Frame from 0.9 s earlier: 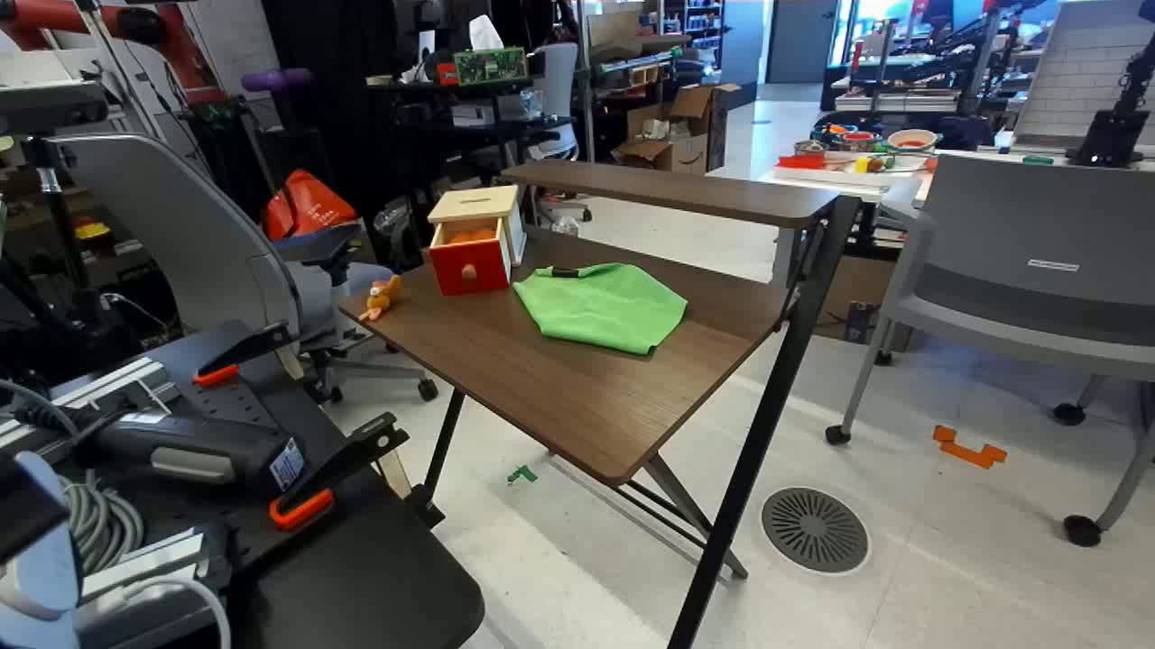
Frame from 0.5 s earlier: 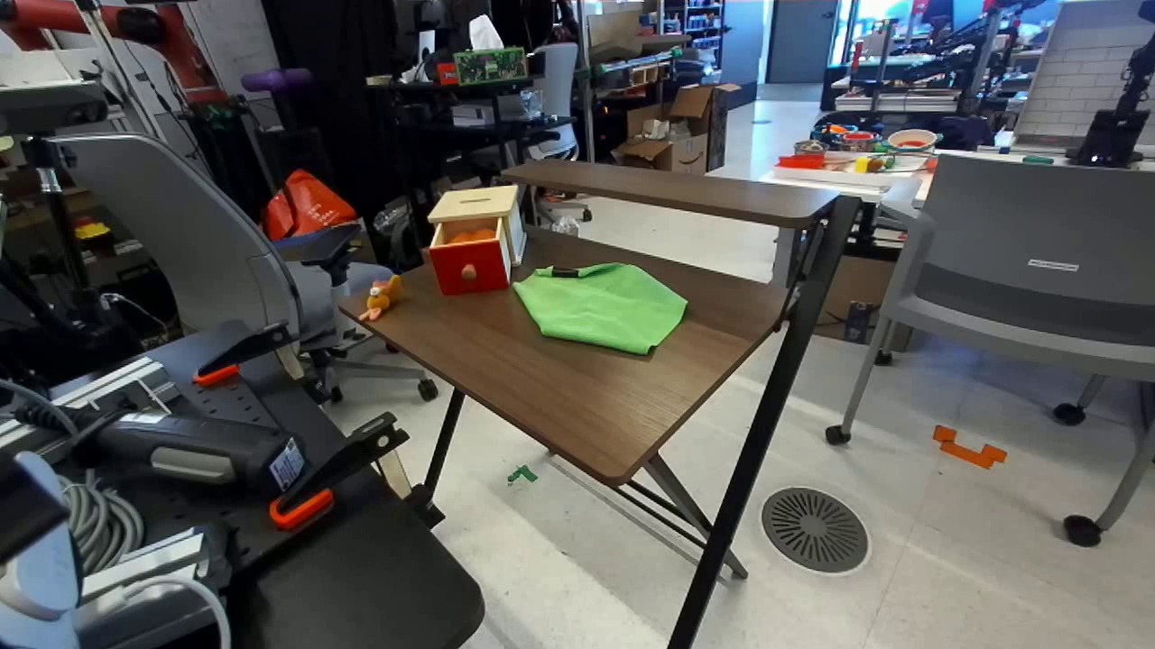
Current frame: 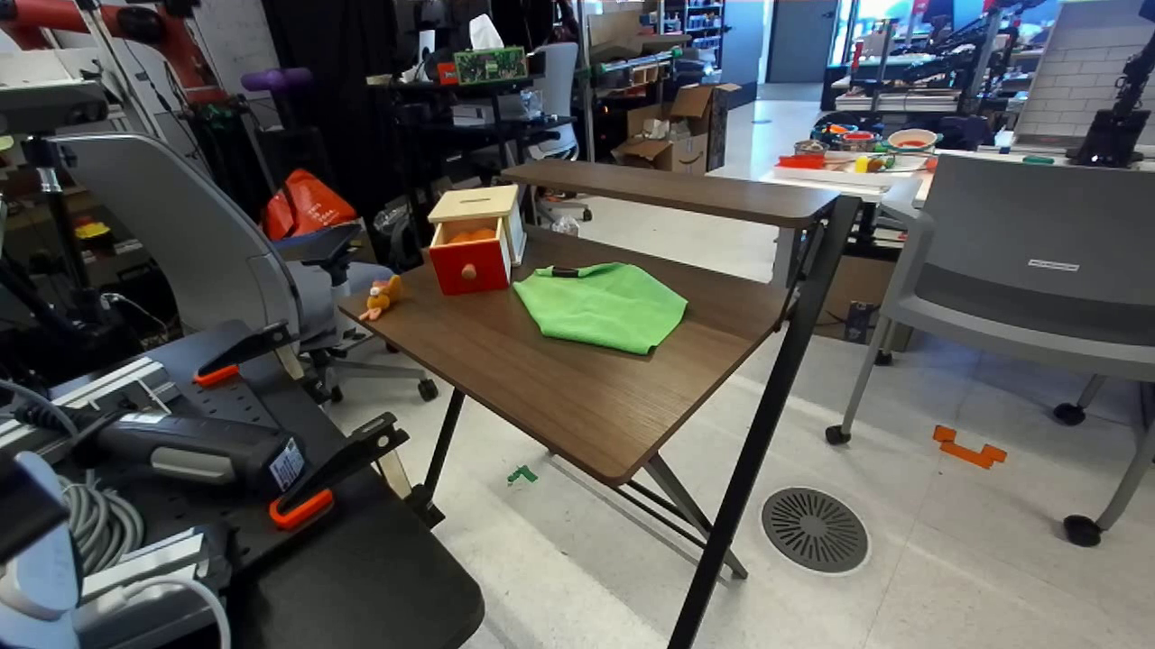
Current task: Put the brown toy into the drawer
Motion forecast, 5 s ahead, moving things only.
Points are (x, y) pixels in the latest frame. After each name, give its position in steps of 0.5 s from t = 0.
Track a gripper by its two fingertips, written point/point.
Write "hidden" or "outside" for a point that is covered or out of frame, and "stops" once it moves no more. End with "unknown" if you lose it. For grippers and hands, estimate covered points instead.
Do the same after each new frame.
brown plush toy: (379, 297) (379, 297) (379, 297) (379, 297) (371, 297) (371, 296) (383, 255) (411, 212) (435, 215) (449, 232) (454, 236)
gripper: (191, 7)/(187, 19) (280, 186)/(274, 169) (325, 285)/(323, 266) (366, 300)/(366, 281) (384, 303)/(383, 291) (390, 302)/(390, 298) (403, 263)/(403, 260) (434, 209)/(434, 205) (455, 225)/(456, 221) (471, 243)/(471, 239) (472, 242)/(475, 226)

